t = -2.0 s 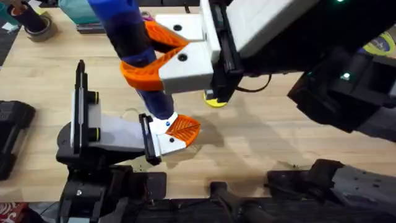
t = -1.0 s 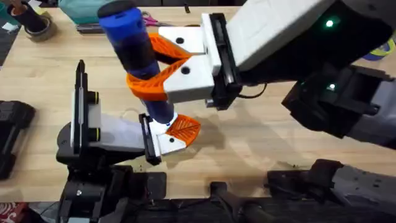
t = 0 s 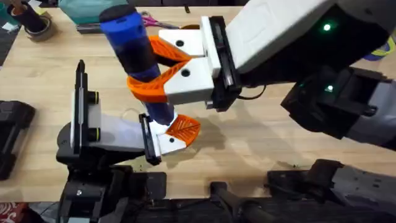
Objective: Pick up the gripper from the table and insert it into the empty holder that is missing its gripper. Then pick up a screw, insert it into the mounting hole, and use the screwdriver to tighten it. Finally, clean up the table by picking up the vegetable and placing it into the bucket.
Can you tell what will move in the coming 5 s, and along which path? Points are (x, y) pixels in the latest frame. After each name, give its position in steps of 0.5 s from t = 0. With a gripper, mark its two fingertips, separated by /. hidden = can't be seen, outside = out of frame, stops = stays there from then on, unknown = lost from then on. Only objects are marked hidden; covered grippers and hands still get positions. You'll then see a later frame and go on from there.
blue electric screwdriver: (140, 64) (139, 68) (140, 70) (141, 71) (141, 71) (141, 71) (141, 72) (141, 73) (141, 69) (138, 48) (134, 26)
right gripper: (127, 79)/(130, 51) (126, 79)/(128, 55) (128, 83)/(130, 57) (129, 83)/(131, 57) (129, 83)/(131, 57) (129, 84)/(131, 58) (129, 85)/(131, 59) (129, 86)/(131, 60) (127, 80)/(129, 56) (113, 45)/(117, 30) (99, 10)/(105, 5)

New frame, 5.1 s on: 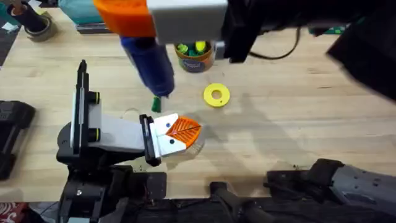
blue electric screwdriver: (134, 22) (225, 13) (272, 43) (277, 64) (277, 81) stops
left gripper: (201, 125)/(201, 127) (201, 125)/(201, 127) (201, 125)/(201, 127) (201, 125)/(201, 127) (201, 125)/(201, 127) (200, 125)/(201, 128) (194, 107)/(207, 145) (176, 78)/(199, 106) (151, 68)/(185, 74) (140, 74)/(168, 81) (135, 86)/(171, 89)
right gripper: (97, 3)/(103, 0) (198, 2)/(204, 0) (250, 43)/(259, 31) (260, 70)/(268, 59) (262, 89)/(269, 77) (257, 97)/(272, 72) (268, 63)/(282, 40) (311, 50)/(312, 42) (316, 94)/(317, 89) stops

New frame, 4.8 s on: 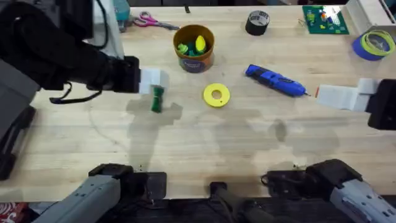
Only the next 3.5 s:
green toy asparagus bundle: (158, 98) (158, 98) (158, 98) (156, 98) (152, 84) (146, 31) (177, 19) (187, 30)
left gripper: (134, 82)/(166, 84) (137, 92)/(178, 96) (139, 95)/(174, 98) (152, 96)/(158, 98) (148, 82)/(155, 83) (142, 26)/(150, 27) (174, 15)/(181, 16) (184, 27)/(192, 28)

